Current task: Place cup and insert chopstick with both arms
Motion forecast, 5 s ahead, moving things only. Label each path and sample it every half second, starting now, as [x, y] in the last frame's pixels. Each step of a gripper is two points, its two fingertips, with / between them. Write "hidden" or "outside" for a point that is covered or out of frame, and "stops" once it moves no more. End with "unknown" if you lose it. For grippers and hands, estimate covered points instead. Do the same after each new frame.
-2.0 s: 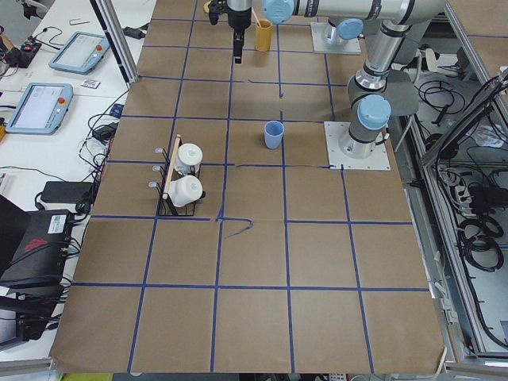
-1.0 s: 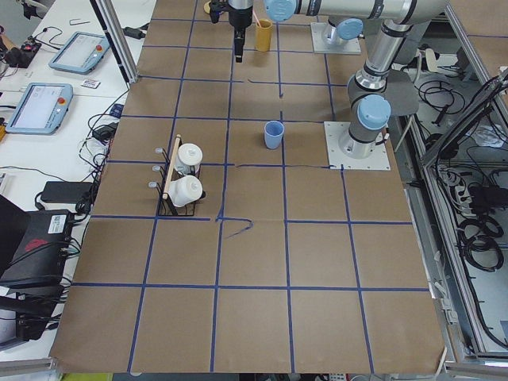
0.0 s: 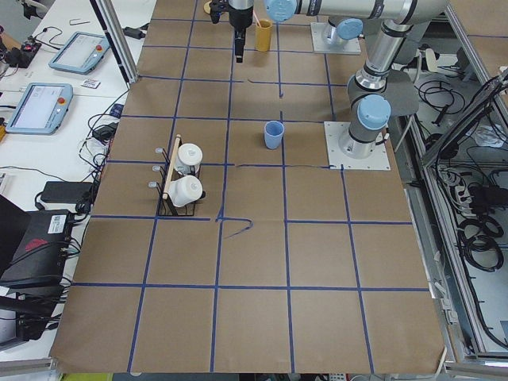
light blue cup: [274, 135] [274, 135] [274, 135] [274, 135] [274, 135] [274, 135] [274, 135] [274, 135] [265, 123] [255, 109] [245, 95]
pink chopstick: [260, 28] [260, 28] [260, 28] [260, 28] [260, 28] [260, 28] [260, 28] [260, 26] [257, 21] [254, 16] [252, 10]
robot's left gripper: [240, 63]/[241, 48] [240, 63]/[241, 47] [240, 63]/[241, 47] [240, 63]/[241, 48] [243, 69]/[245, 53] [253, 97]/[254, 83] [271, 126]/[271, 112] [277, 130]/[275, 118] [273, 128]/[273, 125] [260, 108]/[260, 107] [242, 88]/[241, 87]
robot's right gripper: outside outside outside outside [252, 11]/[255, 2] [254, 13]/[255, 8] [253, 12]/[254, 8] [252, 11]/[253, 9] [247, 9]/[248, 8] [246, 2]/[247, 1] outside

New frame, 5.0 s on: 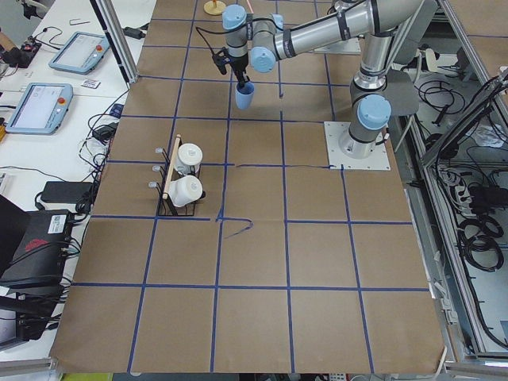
light blue cup: [245, 95] [215, 76] [209, 71] [208, 70] stops
pink chopstick: [252, 10] hidden hidden hidden hidden [230, 13] [216, 22] [208, 34] [206, 39] [210, 50] [214, 57]
robot's left gripper: [242, 88]/[241, 87] [211, 69]/[210, 68] [205, 61]/[205, 61] [208, 61]/[205, 58] [205, 59]/[196, 46] [205, 44]/[195, 27] [234, 43]/[224, 25] [240, 62]/[236, 46] stops
robot's right gripper: outside outside outside outside outside outside outside [205, 14]/[205, 13] [204, 20]/[204, 19] [206, 23]/[205, 17] [226, 15]/[224, 3]

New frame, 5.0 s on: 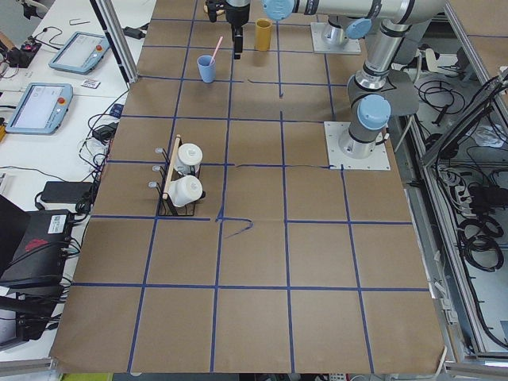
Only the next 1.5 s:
robot's right gripper: [226, 15]/[224, 3] [244, 10]/outside [244, 1]/outside outside

